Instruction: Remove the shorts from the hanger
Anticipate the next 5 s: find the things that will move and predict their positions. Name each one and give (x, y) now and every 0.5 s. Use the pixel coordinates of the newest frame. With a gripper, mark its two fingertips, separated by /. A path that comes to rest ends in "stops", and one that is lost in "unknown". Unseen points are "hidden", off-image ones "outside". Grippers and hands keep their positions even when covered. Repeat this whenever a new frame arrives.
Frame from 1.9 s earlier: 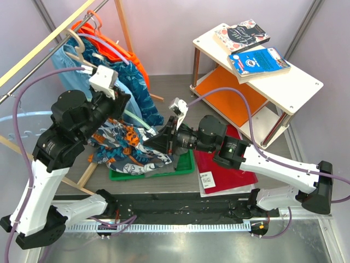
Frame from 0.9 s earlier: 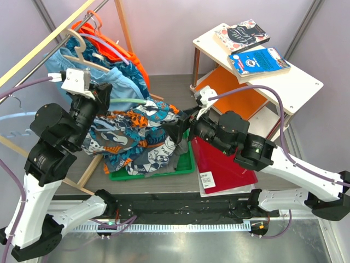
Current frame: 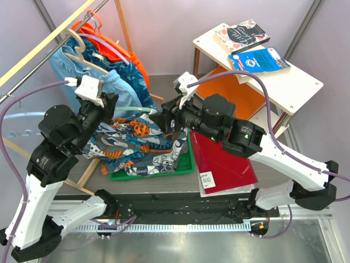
patterned blue, orange and white shorts: (136, 144) (135, 144) (135, 144) (138, 144) (141, 143) (139, 147) (138, 150) (149, 138) (178, 126) (188, 128) (175, 132)
light green hanger: (127, 118) (126, 119) (126, 120) (128, 121) (133, 116) (138, 107) (138, 105) (125, 109) (122, 111) (123, 112) (122, 115)
robot's left gripper: (117, 93)/(117, 93) (115, 94)/(116, 95) (115, 95)/(116, 95) (115, 98)/(115, 98) (108, 92)/(109, 92) (105, 84)/(105, 84) (106, 82)/(107, 82) (79, 80)/(80, 80) (80, 81)/(80, 81) (81, 81)/(81, 81) (78, 84)/(79, 84)
robot's right gripper: (150, 116)/(161, 105) (149, 113)/(156, 107) (151, 110)/(152, 108) (162, 110)/(162, 110) (196, 120)/(196, 120) (171, 124)/(171, 124) (155, 115)/(155, 115) (181, 84)/(181, 84) (219, 74)/(219, 74) (239, 69)/(239, 69) (144, 77)/(144, 77)

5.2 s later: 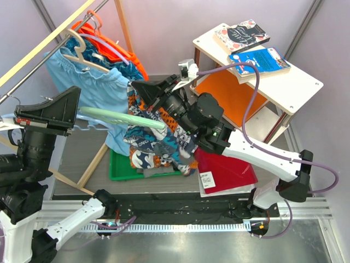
patterned blue, orange and white shorts: (161, 133) (157, 129) (154, 132) (156, 140) (158, 148) (156, 153) (156, 152) (157, 152) (155, 153) (146, 156) (147, 156)
light green hanger: (120, 117) (120, 117) (118, 117) (116, 120) (117, 125) (119, 128) (120, 129) (122, 129) (120, 128) (120, 130) (121, 132)
robot's left gripper: (78, 84)/(79, 84) (78, 84)/(79, 84) (76, 84)/(76, 85) (75, 86)/(76, 86) (77, 89)/(77, 89) (79, 89)/(80, 89) (82, 89)/(83, 89) (82, 89)/(83, 89) (82, 90)/(82, 90) (83, 90)/(83, 90) (84, 91)/(85, 91)
robot's right gripper: (134, 82)/(134, 82) (140, 79)/(140, 79) (107, 80)/(107, 80) (139, 95)/(139, 95) (150, 136)/(150, 136) (145, 154)/(145, 154) (148, 151)/(159, 146) (188, 128)/(193, 127) (182, 140)/(184, 140) (167, 153)/(168, 153) (173, 148)/(176, 147)

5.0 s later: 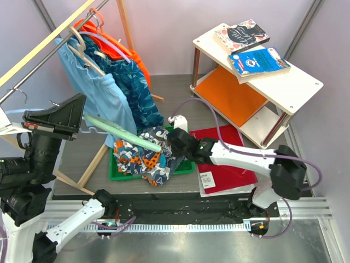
light green hanger: (121, 132) (120, 134) (120, 135) (125, 135) (135, 132) (149, 123) (151, 122) (153, 120) (165, 122) (174, 128) (152, 125)
light blue hanger: (48, 119) (48, 119) (48, 119) (48, 119) (48, 119) (48, 118) (48, 117) (47, 120) (48, 123) (48, 126) (45, 126)
robot's left gripper: (84, 92)/(85, 92) (85, 92)/(85, 93) (85, 93)/(85, 93) (85, 93)/(86, 93) (112, 88)/(112, 88) (122, 88)/(123, 88) (125, 88)/(125, 88) (128, 89)/(129, 89) (133, 93)/(137, 93) (109, 95)/(120, 101) (56, 125)/(66, 141)
robot's right gripper: (173, 148)/(177, 146) (150, 166)/(155, 164) (162, 163)/(165, 162) (162, 162)/(167, 160) (178, 144)/(190, 138) (184, 148)/(191, 131) (190, 145)/(193, 118) (172, 121)/(176, 112) (186, 115)/(188, 113) (198, 114)/(200, 112) (168, 112)/(169, 109)

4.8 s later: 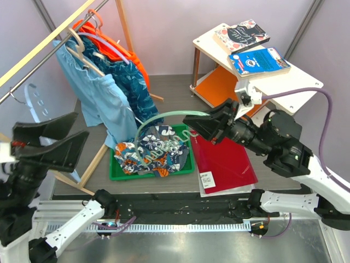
light green hanger: (166, 133) (121, 110) (100, 99) (100, 86) (97, 78) (90, 83) (85, 90) (81, 93) (66, 100) (65, 104) (76, 105)
light blue hanger: (48, 129) (39, 121) (43, 131) (49, 130) (49, 126) (48, 122) (47, 123) (47, 122) (48, 123) (50, 125) (55, 128)
robot's left gripper: (78, 111)/(87, 126) (44, 146)/(55, 159) (45, 158)/(58, 168) (46, 161)/(59, 170) (46, 161)/(59, 169) (43, 163)/(55, 172) (51, 161)/(64, 168) (57, 162)/(69, 168) (77, 164)/(88, 167) (92, 163)/(104, 163) (107, 162)/(119, 160)
robot's right gripper: (184, 118)/(185, 115) (138, 98)/(139, 95) (115, 92)/(118, 89) (111, 88)/(114, 86) (109, 77)/(113, 75) (104, 81)/(107, 79) (106, 91)/(109, 90) (105, 106)/(107, 105) (98, 123)/(111, 112) (127, 131)/(145, 120) (180, 146)/(196, 140)

